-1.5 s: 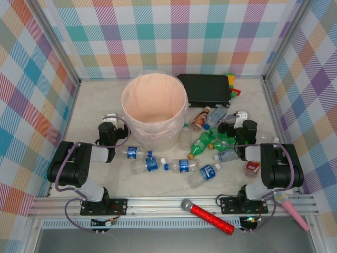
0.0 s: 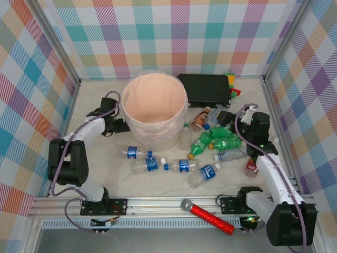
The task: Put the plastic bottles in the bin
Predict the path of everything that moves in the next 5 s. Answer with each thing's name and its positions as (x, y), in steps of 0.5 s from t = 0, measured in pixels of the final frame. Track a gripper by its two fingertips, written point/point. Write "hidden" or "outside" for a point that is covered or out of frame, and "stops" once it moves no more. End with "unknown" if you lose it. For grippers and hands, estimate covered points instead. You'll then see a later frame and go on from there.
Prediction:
clear bottle with pale label: hidden hidden hidden hidden hidden hidden hidden (135, 82) (141, 95) (147, 108) (153, 121)
robot's left gripper: (111, 130)/(128, 127) (113, 128)/(130, 126) (117, 131)/(130, 130) (117, 129)/(128, 128) (118, 128)/(124, 127) (107, 110)/(114, 108) (100, 103)/(107, 102) (133, 104)/(139, 106) (138, 104)/(150, 107) (124, 103)/(145, 106) (111, 129)/(131, 127)
robot's right gripper: (219, 114)/(231, 120) (218, 115)/(229, 121) (217, 115)/(229, 122) (217, 115)/(228, 122) (216, 115)/(227, 122) (214, 115)/(225, 120) (211, 116)/(222, 119) (210, 117)/(220, 120) stops

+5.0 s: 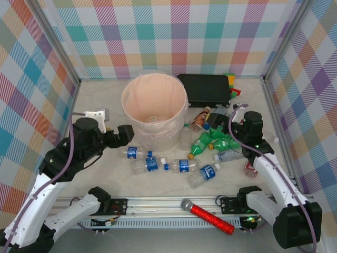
blue-label bottle with white cap: (203, 176) (203, 176) (203, 176) (203, 176) (208, 166) (213, 156) (214, 139) (199, 95) (182, 101) (165, 120) (165, 120)
robot's left gripper: (111, 129)/(131, 128) (125, 143)/(142, 144) (127, 143)/(142, 147) (125, 141)/(141, 147) (124, 141)/(141, 146) (124, 138)/(141, 143) (121, 134)/(139, 138) (113, 133)/(132, 135) (111, 136)/(130, 138) (113, 138)/(131, 140) (122, 134)/(139, 139)
robot's right gripper: (208, 116)/(219, 120) (213, 126)/(228, 133) (212, 153)/(225, 163) (206, 171)/(218, 183) (200, 169)/(210, 180) (206, 162)/(214, 170) (213, 135)/(223, 140) (196, 90)/(208, 90) (156, 89)/(169, 84) (151, 93)/(171, 85) (173, 107)/(194, 101)

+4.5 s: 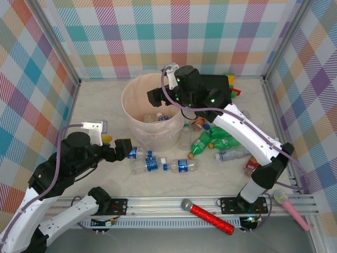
bottle with red and gold label: (253, 165) (253, 165) (253, 165) (253, 165) (254, 165) (257, 166) (260, 167) (263, 167) stops
robot's left gripper: (112, 138)/(131, 140) (122, 135)/(139, 139) (132, 131)/(148, 135) (148, 132)/(166, 142) (157, 136)/(175, 148) (153, 135)/(171, 147) (153, 135)/(171, 147) (151, 134)/(169, 146) (148, 133)/(167, 145) (145, 132)/(163, 144) (142, 132)/(161, 144)
robot's right gripper: (151, 93)/(171, 85) (173, 107)/(193, 100) (202, 128)/(222, 130) (223, 143)/(239, 155) (232, 148)/(239, 163) (239, 149)/(241, 163) (240, 146)/(242, 161) (239, 147)/(242, 159) (244, 140)/(248, 152) (237, 146)/(242, 159) (233, 150)/(238, 162)

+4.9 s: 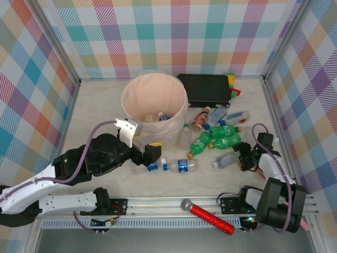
pale blue clear bottle: (231, 159) (234, 153) (238, 133) (205, 100) (186, 80) hidden hidden hidden hidden hidden hidden
robot's left gripper: (143, 132)/(161, 144) (139, 131)/(158, 142) (132, 129)/(152, 139) (121, 127)/(142, 135) (116, 131)/(137, 138) (113, 138)/(133, 141) (125, 141)/(147, 148) (128, 152)/(146, 161) (138, 158)/(153, 169) (137, 159)/(153, 170) (141, 161)/(156, 170)
robot's right gripper: (233, 150)/(238, 162) (238, 145)/(242, 154) (247, 120)/(253, 129) (212, 85)/(221, 90) (164, 75)/(177, 74) (152, 89)/(170, 82) (175, 106)/(196, 98) (198, 125)/(219, 120) (204, 126)/(226, 122) (208, 129)/(229, 124) (208, 130)/(229, 125)

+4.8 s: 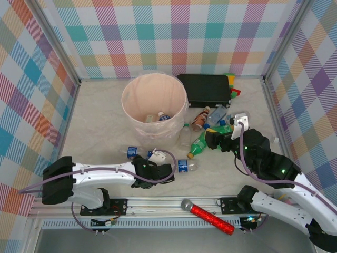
blue-label bottle with white cap: hidden hidden hidden hidden (152, 163) (158, 159) (180, 153) (186, 124) (160, 92) (160, 107) (159, 113)
robot's left gripper: (139, 160)/(155, 170) (141, 163)/(155, 172) (145, 163)/(158, 174) (141, 162)/(154, 172) (148, 169)/(157, 177) (152, 165)/(162, 173) (172, 160)/(181, 170) (179, 134)/(191, 143) (151, 99)/(165, 104) (139, 94)/(158, 97) (126, 107)/(149, 108)
robot's right gripper: (208, 129)/(229, 125) (208, 130)/(229, 125) (207, 130)/(228, 125) (208, 131)/(228, 127) (207, 131)/(228, 127) (207, 132)/(228, 128) (214, 132)/(234, 130) (217, 133)/(237, 131) (199, 141)/(216, 132) (197, 142)/(213, 133) (196, 143)/(212, 133)

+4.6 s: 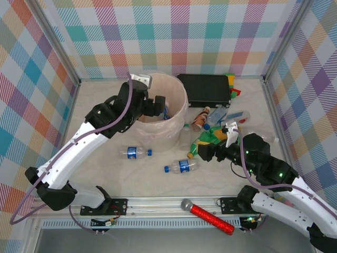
Pepsi bottle with blue cap: (135, 153) (135, 153) (135, 153) (135, 153) (135, 153) (135, 153) (134, 153) (132, 152) (121, 148) (106, 127) (111, 90)
robot's left gripper: (138, 95)/(159, 98) (120, 113)/(143, 113) (100, 144)/(117, 133) (109, 163)/(119, 148) (124, 164)/(130, 148) (129, 160)/(133, 145) (130, 160)/(133, 146) (128, 155)/(130, 145) (115, 154)/(118, 144) (94, 127)/(99, 118) (104, 88)/(114, 83)
robot's right gripper: (197, 142)/(213, 133) (195, 143)/(211, 133) (191, 145)/(206, 135) (190, 149)/(204, 139) (185, 156)/(197, 145) (185, 156)/(197, 145) (184, 156)/(196, 145) (184, 156)/(196, 145) (183, 157)/(195, 146) (184, 153)/(194, 141) (184, 153)/(195, 141)

